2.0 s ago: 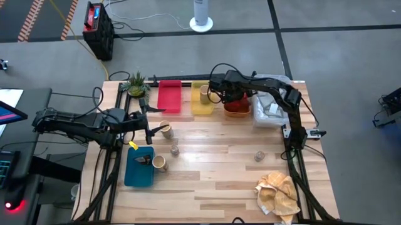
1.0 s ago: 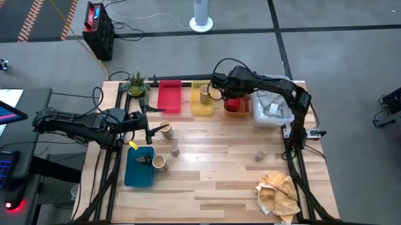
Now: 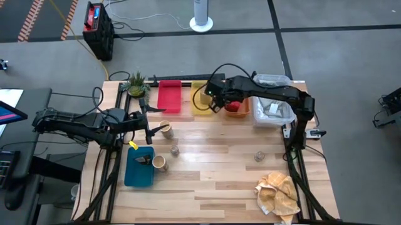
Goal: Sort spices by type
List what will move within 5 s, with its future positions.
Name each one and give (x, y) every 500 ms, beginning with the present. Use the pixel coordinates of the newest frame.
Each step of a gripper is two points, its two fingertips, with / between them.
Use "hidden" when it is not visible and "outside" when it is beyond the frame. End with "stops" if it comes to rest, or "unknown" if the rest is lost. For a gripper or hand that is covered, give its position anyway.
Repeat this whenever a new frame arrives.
robot's left gripper: (166, 111)/(169, 124) (166, 111)/(169, 124) (166, 111)/(169, 125) (166, 111)/(169, 125) (166, 111)/(169, 125) (166, 111)/(169, 125) (166, 111)/(169, 125) (165, 112)/(168, 125) (155, 121)/(154, 135) (152, 119)/(151, 134) (156, 114)/(157, 128)
robot's right gripper: (220, 98)/(227, 92) (219, 89)/(227, 86) (224, 94)/(232, 91) (230, 95)/(238, 93) (225, 92)/(234, 89) (224, 96)/(234, 93) (226, 95)/(240, 90) (234, 154)/(243, 145) (255, 167)/(265, 158) (262, 167)/(270, 158) (226, 139)/(234, 130)

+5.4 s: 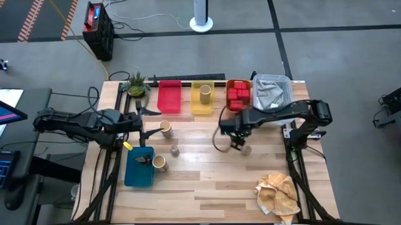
glass shaker with silver lid: (246, 150) hidden hidden hidden hidden hidden hidden hidden hidden (197, 127) (197, 127)
robot's left gripper: (162, 114)/(164, 128) (161, 113)/(163, 126) (161, 113)/(163, 127) (161, 113)/(163, 126) (162, 115)/(164, 128) (162, 116)/(164, 129) (162, 116)/(164, 129) (157, 114)/(159, 127) (158, 114)/(159, 127) (158, 114)/(159, 128) (176, 119)/(178, 131)
robot's right gripper: (240, 140)/(245, 129) (259, 156)/(265, 146) (249, 151)/(257, 145) (221, 139)/(227, 131) (231, 132)/(238, 124) (231, 131)/(239, 124) (232, 135)/(240, 128) (246, 141)/(247, 131) (241, 133)/(241, 124) (218, 125)/(220, 116) (204, 113)/(211, 104)

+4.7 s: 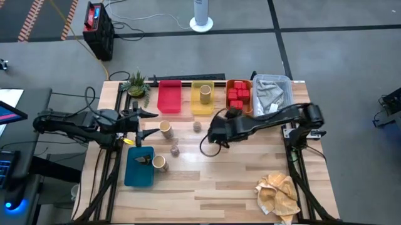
tan cylindrical canister: (166, 129) (166, 130) (166, 131) hidden (166, 131) (166, 131) (166, 131) (185, 114) (197, 104) (197, 99) (195, 100)
robot's left gripper: (160, 117)/(161, 129) (186, 120)/(187, 132) (186, 122)/(187, 133) (172, 121)/(172, 132) (168, 118)/(169, 132) (166, 120)/(168, 134) (167, 122)/(168, 132) (182, 105)/(184, 115) (197, 96)/(198, 106) (195, 92)/(197, 101) (192, 94)/(195, 108)
robot's right gripper: (219, 124)/(224, 115) (206, 105)/(213, 97) (214, 109)/(221, 99) stops

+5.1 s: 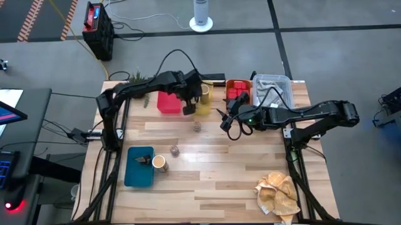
tan cylindrical canister: (160, 164) (160, 164) (160, 164) (160, 164) hidden (166, 162) (177, 157) (196, 124) (205, 105) (203, 102) (200, 103)
robot's left gripper: (191, 95)/(193, 108) (172, 134)/(170, 148) (163, 153)/(161, 168) (165, 155)/(164, 171) (163, 156)/(160, 171) (163, 157)/(161, 168) (175, 154)/(172, 165) (195, 110)/(196, 121) (203, 97)/(205, 107) (199, 91)/(201, 101) (196, 93)/(198, 107)

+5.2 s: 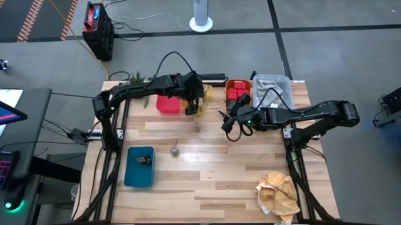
glass shaker with silver lid: (197, 127) hidden hidden (197, 129) (197, 129) (194, 125) hidden hidden hidden (169, 98) (169, 98)
robot's left gripper: (197, 93)/(198, 107) (198, 122)/(194, 135) (202, 122)/(200, 135) (200, 121)/(198, 133) (199, 124)/(198, 132) (198, 124)/(197, 130) (182, 99)/(184, 106) (169, 89)/(173, 93) (168, 90)/(173, 96) (173, 119)/(173, 128) (176, 143)/(176, 153)
robot's right gripper: (218, 110)/(225, 101) (228, 112)/(234, 103) (232, 116)/(239, 106) (232, 116)/(238, 106) (232, 115)/(238, 106) (232, 115)/(239, 105) (231, 114)/(238, 105) stops

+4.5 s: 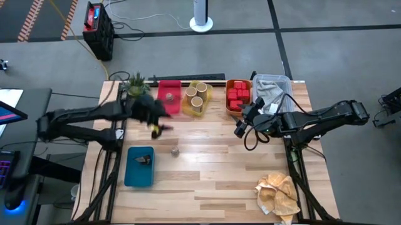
glass shaker with silver lid: (175, 151) (175, 151) hidden hidden (177, 111) hidden hidden hidden (174, 90) hidden hidden
robot's left gripper: (173, 119)/(173, 128) (176, 143)/(176, 153) (178, 145)/(178, 155) (177, 147)/(177, 155) (180, 126)/(181, 134) (171, 92)/(175, 98) (169, 85)/(173, 89) (168, 79)/(175, 88) (167, 90)/(172, 99) (170, 84)/(175, 90) (173, 84)/(178, 89)
robot's right gripper: (230, 113)/(237, 104) (229, 113)/(236, 103) (229, 113)/(236, 104) (229, 113)/(236, 104) (229, 113)/(236, 104) (229, 113)/(236, 104) (229, 113)/(236, 104) (229, 113)/(236, 104) (223, 111)/(229, 102) stops

